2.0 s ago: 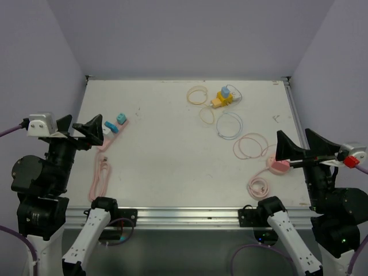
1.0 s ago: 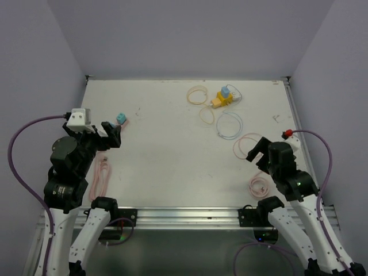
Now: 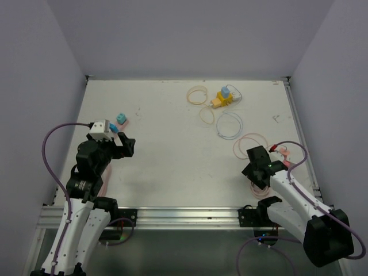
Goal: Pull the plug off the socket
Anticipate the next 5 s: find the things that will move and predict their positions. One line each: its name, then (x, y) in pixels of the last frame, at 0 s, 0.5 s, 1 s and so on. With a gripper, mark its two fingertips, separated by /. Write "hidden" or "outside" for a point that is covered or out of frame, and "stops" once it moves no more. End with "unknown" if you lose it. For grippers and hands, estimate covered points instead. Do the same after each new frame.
round pink socket: (278, 164) (275, 163) (250, 162) (209, 161) (185, 161) (187, 160) (187, 160) (187, 160) (187, 160) hidden hidden
flat bright pink plug: (280, 166) (283, 163) hidden hidden (188, 159) (193, 156) (193, 156) (193, 156) hidden hidden hidden
flat white plug: (292, 164) (293, 164) hidden hidden (190, 150) (191, 147) (191, 147) (191, 147) hidden hidden hidden
salmon charger with thin cable: (285, 153) (280, 153) (255, 153) (208, 151) (179, 151) (181, 151) (181, 151) (181, 151) hidden hidden hidden
robot's left gripper: (114, 139)/(134, 139) (114, 139)/(134, 139) (114, 138)/(134, 138) (113, 138)/(133, 138) (112, 138)/(132, 138) (117, 138)/(136, 139) (126, 130)/(144, 134) (166, 141)/(184, 150) (187, 149)/(202, 158) (188, 154)/(197, 160) (189, 157)/(193, 159)
robot's right gripper: (247, 174)/(256, 182) (249, 177)/(250, 177) (225, 174)/(226, 174) (177, 188)/(179, 187) (193, 190)/(194, 188) (199, 182)/(210, 172) (204, 169)/(216, 166) (206, 161)/(216, 162) (207, 163)/(215, 165) (204, 162)/(212, 164) (201, 162)/(208, 164)

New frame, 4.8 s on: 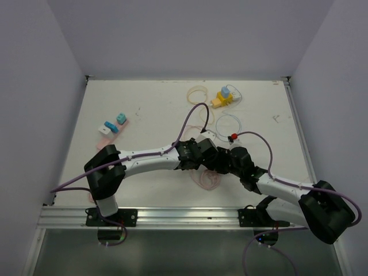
robot's left gripper: (188, 156)/(194, 160) (191, 157)/(194, 158) (190, 157)/(193, 158) (188, 156)/(191, 158) (184, 153)/(187, 154) (184, 149)/(187, 150) (183, 151)/(186, 152) (183, 153)/(187, 154) (182, 154)/(185, 155) stops
robot's right gripper: (202, 162)/(210, 164) (198, 163)/(205, 164) (194, 161)/(200, 162) (192, 159)/(196, 160) (191, 157)/(195, 158) (195, 159)/(202, 160) (195, 158)/(205, 162) (189, 158)/(196, 163) (186, 160)/(191, 163) (185, 160)/(188, 162) (185, 160)/(187, 162)

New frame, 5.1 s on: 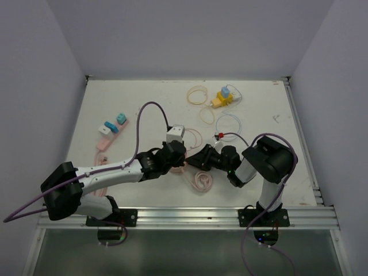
flat bright pink plug: (184, 156) (185, 150) (184, 140) (175, 129) (153, 132) (154, 135) (155, 139) stops
robot's left gripper: (180, 153)/(183, 154) (181, 148)/(184, 149) (182, 135)/(185, 135) (169, 127)/(173, 127) (148, 134)/(150, 134) (151, 133)/(153, 132) (144, 138)/(156, 133) (149, 135)/(165, 135) (180, 134)/(195, 142) (185, 142)/(196, 149) (189, 145)/(193, 148)
robot's right gripper: (185, 160)/(187, 162) (187, 156)/(190, 157) (191, 163)/(194, 164) (194, 163)/(194, 163) (197, 161)/(207, 160) (201, 166)/(214, 162) (202, 167)/(215, 163) (200, 167)/(213, 164) stops

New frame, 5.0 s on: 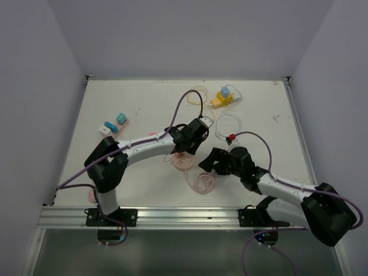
round pink socket: (183, 161) (181, 164) (183, 163) (186, 162) (186, 162) (184, 162) (180, 158) (184, 157) (190, 157) (200, 159) (203, 159)
flat white plug: hidden hidden hidden (189, 150) (187, 150) (185, 148) (181, 144) (168, 125) (156, 111) (152, 135) (146, 155)
salmon charger with thin cable: (178, 152) (175, 156) (176, 156) (179, 155) hidden hidden hidden hidden (181, 152) (191, 154) (194, 154)
robot's left gripper: (189, 145)/(194, 148) (184, 148)/(189, 151) (185, 146)/(190, 148) (186, 145)/(191, 147) (182, 146)/(188, 148) (179, 147)/(184, 149) (175, 142)/(180, 144) (173, 137)/(178, 139) (151, 107)/(157, 107) (146, 135)/(152, 134) (141, 153)/(145, 150)
robot's right gripper: (199, 164)/(212, 166) (194, 163)/(206, 166) (187, 162)/(197, 164) (189, 162)/(191, 163) (188, 163)/(191, 164) (185, 163)/(188, 163) (182, 160)/(185, 160) (181, 157)/(185, 157) (190, 161)/(193, 162) (201, 162)/(205, 164) (203, 162)/(207, 164)

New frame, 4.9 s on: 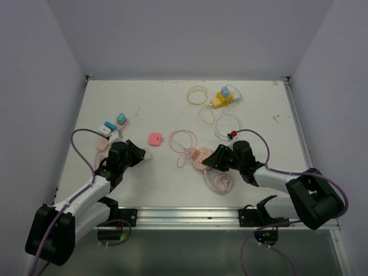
round pink socket: (203, 159) (203, 159) (204, 160) (204, 162) (205, 163) (202, 161) (200, 159) (208, 160) (214, 161) (224, 159) (246, 145)
salmon charger with thin cable: (194, 154) (194, 154) (194, 155) hidden hidden hidden hidden (182, 144) (179, 146) (177, 149) (177, 150)
robot's left gripper: (140, 153)/(144, 151) (140, 155)/(152, 146) (143, 141)/(159, 137) (178, 150)/(195, 155) (190, 157)/(202, 162) (193, 158)/(197, 160) (184, 154)/(189, 156) (179, 144)/(184, 145) (175, 143)/(179, 144) (175, 143)/(186, 145) (163, 126)/(182, 128)
robot's right gripper: (203, 162)/(207, 164) (203, 163)/(207, 164) (204, 164)/(208, 165) (205, 166)/(209, 167) (205, 167)/(209, 168) (205, 167)/(209, 168) (200, 164)/(204, 164) (207, 164)/(212, 165) (213, 166)/(217, 167) (222, 163)/(227, 165) (242, 149)/(247, 152)

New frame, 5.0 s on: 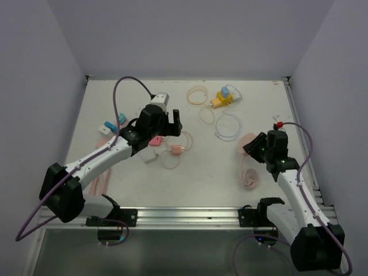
round pink socket: (248, 144) (262, 133) (269, 124) stops
long pink power strip: (113, 135) (113, 135) (113, 135) (113, 135) (113, 135) (113, 135) (113, 135) (113, 135) (114, 135) (137, 133) (152, 131)
teal cube plug: (121, 118) (121, 118) (121, 118) hidden hidden (121, 118) (121, 118) (121, 118) (122, 118) (142, 116) (159, 117)
flat blue plug: (111, 126) hidden hidden hidden hidden (111, 126) (111, 126) (111, 126) (112, 126) (138, 125) (159, 125)
white cube plug: (106, 132) hidden hidden hidden (106, 132) (106, 132) (106, 132) (106, 132) (107, 132) (137, 132) (158, 133)
robot's left gripper: (162, 124)/(181, 126) (130, 119)/(152, 121) (110, 129)/(133, 128) (111, 130)/(134, 129) (121, 128)/(143, 128) (89, 133)/(107, 122) (87, 148)/(97, 135) (94, 147)/(100, 137) (97, 146)/(101, 139) (119, 147)/(125, 142) (131, 155)/(142, 148)
robot's right gripper: (245, 147)/(250, 151) (265, 133)/(270, 137) (266, 125)/(270, 128) (262, 121)/(274, 133) (261, 100)/(275, 112) (219, 120)/(235, 125) (208, 133)/(224, 133) (209, 135)/(224, 135) stops

